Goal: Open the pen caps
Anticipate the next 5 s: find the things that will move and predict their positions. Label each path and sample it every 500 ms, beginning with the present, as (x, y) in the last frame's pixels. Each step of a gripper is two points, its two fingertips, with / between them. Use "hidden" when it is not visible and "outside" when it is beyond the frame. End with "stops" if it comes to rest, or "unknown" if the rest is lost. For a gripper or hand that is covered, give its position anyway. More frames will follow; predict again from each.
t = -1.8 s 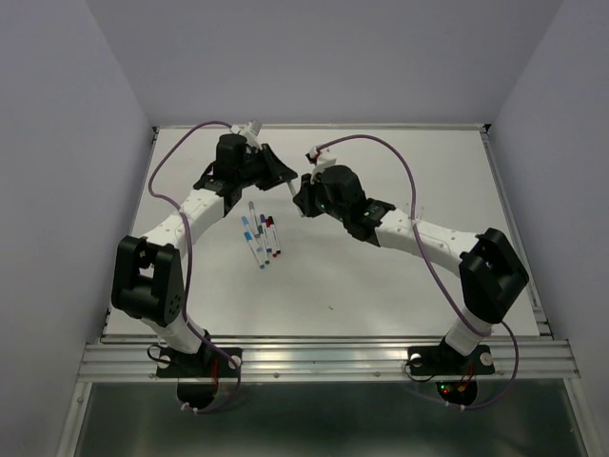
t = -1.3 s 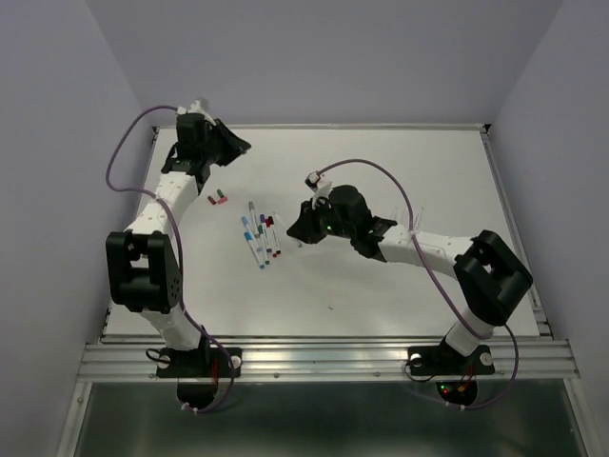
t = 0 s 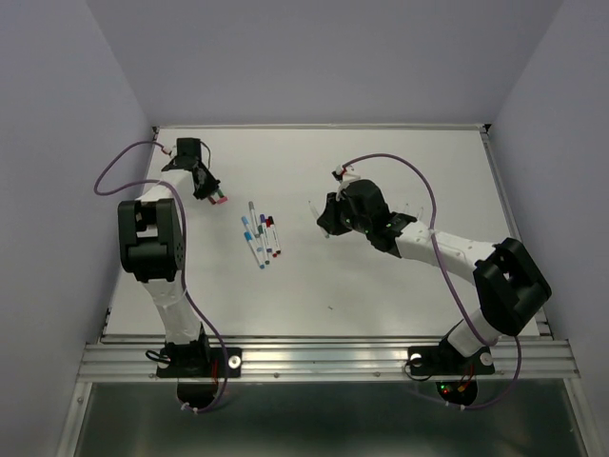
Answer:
white pen with dark green end: (318, 219) (321, 219) (343, 212) (369, 207) (385, 212) (390, 218) stops
white pen with black end: (275, 236) (275, 236) (275, 236) (275, 236) (275, 236) (275, 236) (275, 236) (275, 236) (276, 237) (277, 237) (290, 233)
robot's left gripper: (212, 193)/(214, 191) (210, 196)/(217, 191) (205, 197)/(224, 183) (191, 161)/(215, 144) (195, 170)/(219, 153) (195, 170)/(219, 153) (197, 170)/(221, 153) (199, 175)/(222, 159) stops
robot's right gripper: (318, 220)/(321, 219) (320, 221)/(322, 220) (329, 217)/(331, 217) (381, 207)/(384, 207) (384, 216)/(387, 217) (389, 219)/(397, 220) (365, 204)/(395, 207) (291, 217)/(319, 207) (274, 231)/(300, 218) (275, 239)/(300, 224) (291, 232)/(292, 232)

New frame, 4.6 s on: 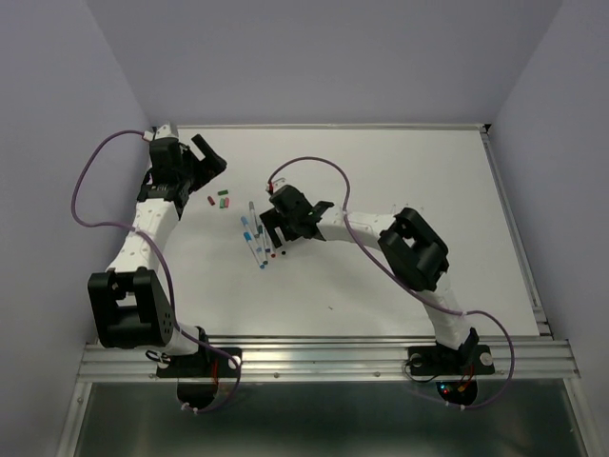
white pen with black end: (278, 236) (292, 232) (302, 228) (297, 213) (295, 206) (293, 202) (297, 223) (310, 241) (320, 227) (328, 222) (340, 217)
black cap: hidden (281, 217) (292, 212) (287, 196) (287, 189) hidden hidden hidden hidden (217, 198) (216, 198)
robot's left gripper: (201, 178)/(225, 162) (202, 178)/(226, 162) (244, 179)/(266, 168) (280, 184)/(297, 177) (286, 184)/(300, 178) (291, 180)/(294, 179) (275, 162)/(278, 161) (224, 136)/(227, 134) (210, 185)/(213, 183) (212, 197)/(217, 194) (210, 198)/(220, 191)
robot's right gripper: (276, 238)/(300, 224) (294, 233)/(295, 233) (303, 227)/(303, 227) (296, 210)/(297, 210) (296, 203)/(297, 202) (293, 199)/(294, 198) (292, 215)/(293, 214) (304, 238)/(304, 238) (325, 222)/(326, 222) (331, 219)/(332, 219) (335, 216)/(336, 216)

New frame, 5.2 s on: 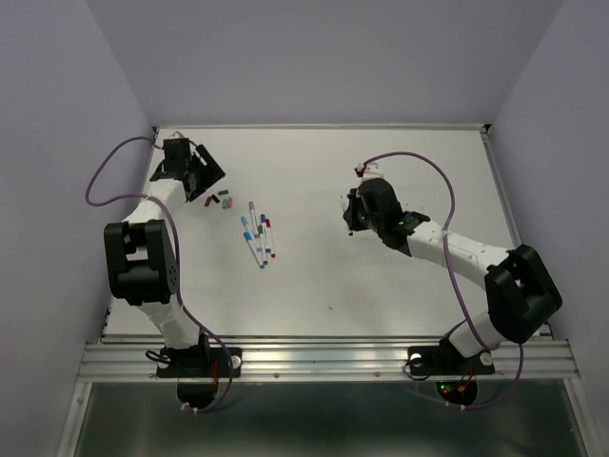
white pen with black end: (346, 215) (381, 220) (383, 222) (383, 222) (383, 223) (383, 223) (383, 223) (383, 223) (383, 223) (383, 223) hidden
white pen with red end: (270, 240) (270, 240) (270, 240) (270, 240) (270, 240) (270, 239) (270, 238) (277, 237) (287, 237) (305, 224) (314, 201)
bright red cap: (267, 223) (267, 223) (267, 223) (267, 223) (267, 223) hidden hidden hidden (276, 223) (296, 209) hidden
robot's left gripper: (204, 189)/(224, 175) (200, 176)/(223, 159) (200, 177)/(223, 161) (200, 177)/(223, 161) (200, 179)/(223, 163) (201, 183)/(224, 167) (201, 183)/(224, 166) (201, 183)/(224, 167) (201, 183)/(224, 166) (218, 180)/(240, 167) (281, 183)/(301, 176)
robot's right gripper: (347, 214)/(348, 214) (380, 219)/(381, 219) (383, 218)/(387, 219) (368, 214)/(397, 218) (304, 221)/(333, 214) (273, 234)/(299, 223) (269, 237)/(295, 225) (276, 237)/(299, 227) (291, 236)/(296, 234) (310, 232)/(312, 232) (312, 206)/(313, 205)

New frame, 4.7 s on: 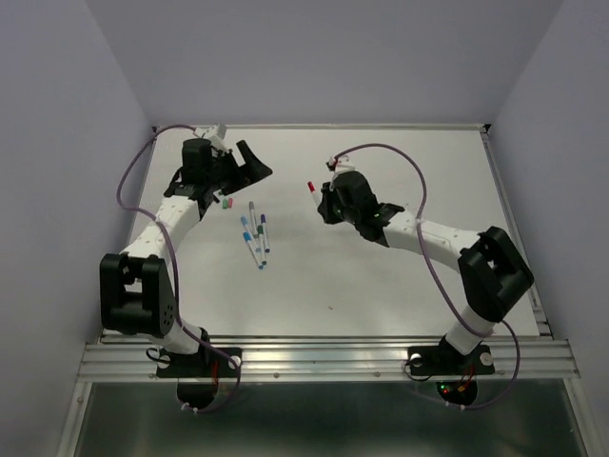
white pen with red end: (319, 203) (311, 200) (306, 197) (300, 193) (285, 182) (275, 170) (290, 178) (297, 185) (299, 214) (318, 223) (338, 215)
robot's left gripper: (249, 180)/(271, 171) (289, 180)/(306, 175) (304, 181)/(309, 179) (307, 179)/(309, 178) (266, 156)/(268, 155) (268, 155)/(270, 154) (288, 160)/(290, 159) (290, 162)/(292, 161) (272, 147)/(274, 145) (236, 151)/(238, 149) (211, 198)/(214, 196)
robot's right gripper: (317, 210)/(319, 209) (309, 207)/(311, 206) (306, 202)/(308, 202) (307, 205)/(309, 205) (311, 235)/(311, 235) (297, 220)/(319, 208) (281, 201)/(302, 187) (286, 190)/(289, 189) (295, 240)/(297, 239) (308, 235)/(311, 234) (336, 222)/(339, 222)

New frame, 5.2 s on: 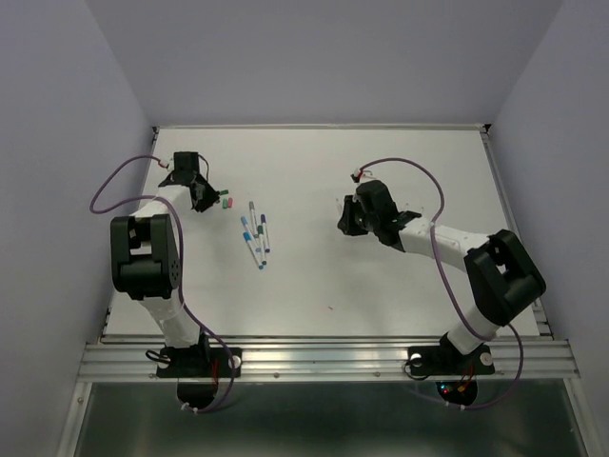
white pen with red end: (341, 215) (344, 216) (358, 216) (371, 218) (375, 222) stops
robot's left gripper: (212, 203)/(216, 200) (212, 209)/(219, 204) (205, 200)/(226, 183) (199, 184)/(222, 166) (201, 185)/(223, 168) (202, 186)/(225, 169) (205, 189)/(227, 172) stops
robot's right gripper: (339, 224)/(343, 223) (342, 225)/(345, 224) (357, 219)/(361, 219) (368, 223)/(372, 223) (373, 224)/(380, 225) (359, 214)/(390, 216) (292, 219)/(320, 211) (270, 226)/(297, 216) (265, 232)/(292, 221) (268, 235)/(295, 222) (273, 232)/(280, 228)

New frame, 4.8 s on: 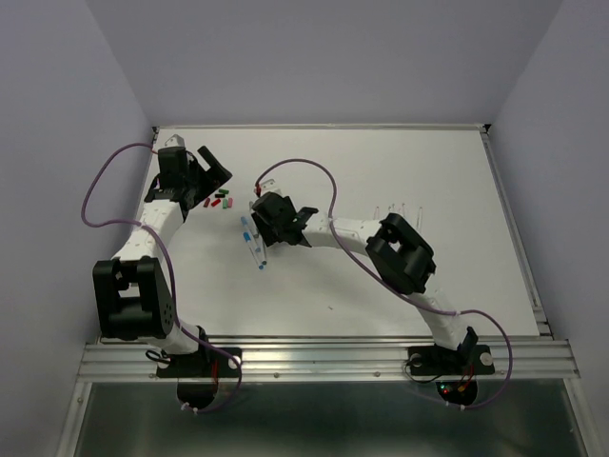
white pen with dark blue end: hidden hidden (312, 223) (307, 206) (305, 200) (304, 220) (303, 241) (305, 247) (304, 253) stops
dark blue cap: hidden hidden (303, 207) (299, 188) (296, 182) (274, 167) (250, 151) (230, 162) (222, 189) (222, 207) (224, 215)
robot's left gripper: (208, 191)/(230, 174) (208, 191)/(230, 174) (237, 185)/(258, 172) (278, 182)/(299, 174) (293, 180)/(304, 175) (299, 175)/(301, 174) (254, 147)/(256, 146) (227, 156)/(229, 155) (217, 191)/(220, 189) (216, 205)/(222, 201) (210, 207)/(228, 194)
robot's right gripper: (271, 233)/(290, 224) (275, 231)/(276, 230) (313, 222)/(314, 221) (307, 202)/(308, 202) (304, 199)/(305, 198) (300, 199)/(302, 199) (301, 240)/(302, 240) (319, 226)/(319, 226) (335, 223)/(335, 223) (335, 228)/(336, 228) (301, 242)/(311, 236)

